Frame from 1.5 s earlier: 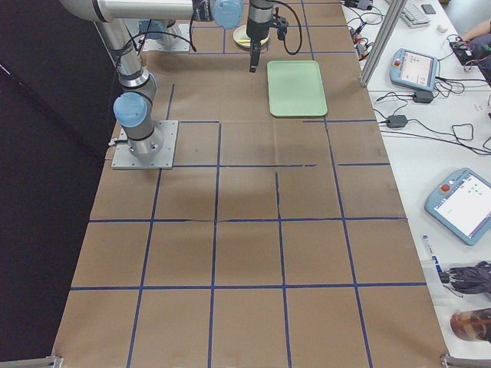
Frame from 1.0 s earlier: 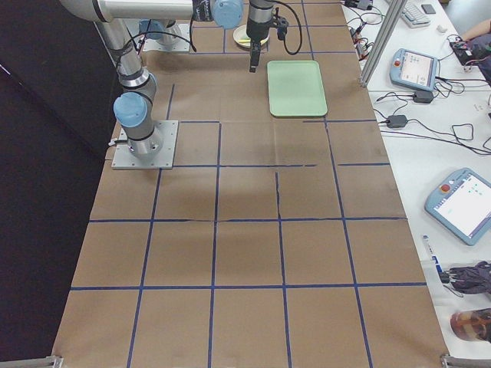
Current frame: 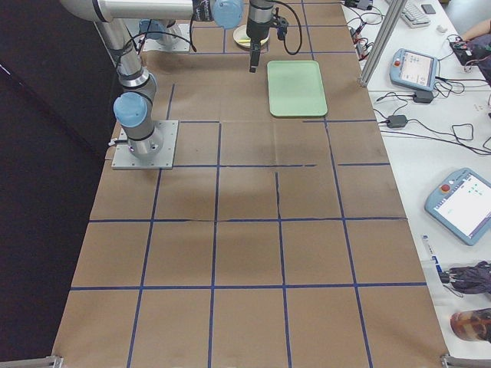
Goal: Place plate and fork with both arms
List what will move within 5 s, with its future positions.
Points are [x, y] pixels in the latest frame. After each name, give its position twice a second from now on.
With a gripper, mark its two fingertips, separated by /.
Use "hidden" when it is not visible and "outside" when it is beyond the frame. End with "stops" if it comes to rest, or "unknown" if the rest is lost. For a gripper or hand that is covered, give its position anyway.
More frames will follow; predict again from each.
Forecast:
robot's left gripper: [254, 3]/[253, 13] [254, 3]/[253, 13] [253, 1]/[253, 11] [253, 7]/[252, 15] [252, 15]/[250, 23] [252, 18]/[250, 26] [252, 18]/[250, 26] [251, 21]/[250, 27] [250, 24]/[249, 29] [251, 26]/[251, 29] [253, 27]/[253, 28]

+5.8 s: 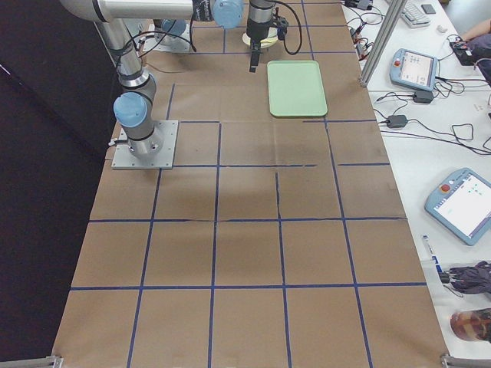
white round plate: [260, 37] [272, 45] [283, 57] [293, 71] [299, 79] stops
yellow plastic fork: [261, 42] [272, 50] [283, 62] [294, 77] [300, 86] stops
pale green spoon: [262, 37] [273, 45] [284, 57] [295, 71] [301, 79] stops
robot's left gripper: [261, 28]/[261, 28] [267, 36]/[267, 36] [284, 49]/[284, 49] [294, 65]/[294, 65] [296, 67]/[297, 68] [295, 61]/[296, 64] [284, 31]/[286, 39] [269, 1]/[269, 10] outside stops
robot's right gripper: [253, 57]/[252, 71] [253, 57]/[252, 71] [253, 57]/[252, 71] [253, 57]/[252, 71] [253, 57]/[252, 71] [253, 57]/[252, 71] [253, 57]/[252, 71] [253, 57]/[252, 72] [255, 57]/[254, 72] [263, 55]/[263, 69] [285, 48]/[287, 62]

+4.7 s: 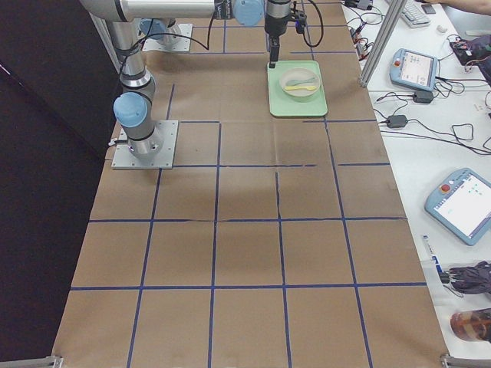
robot's right gripper: [271, 53]/[271, 68] [293, 47]/[294, 60] [301, 58]/[302, 70] [301, 72]/[302, 79] [300, 79]/[301, 86] [298, 83]/[299, 88] [296, 84]/[297, 90] [296, 86]/[297, 91] [297, 87]/[298, 89] [299, 81]/[299, 83] [299, 76]/[299, 78]

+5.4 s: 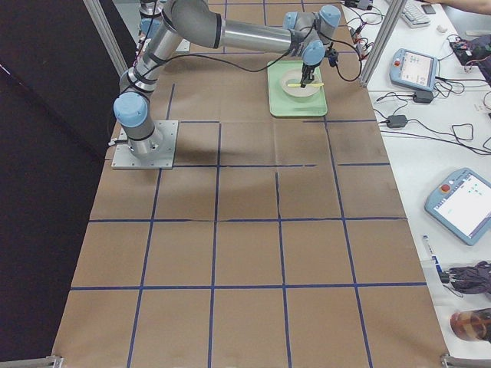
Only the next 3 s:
yellow plastic fork: [305, 85] [303, 99] [302, 109] stops
robot's right gripper: [301, 84]/[302, 86] [299, 103]/[300, 106] [299, 106]/[299, 110] [301, 92]/[303, 104] [293, 70]/[296, 85] [270, 59]/[272, 74] [255, 56]/[255, 72]

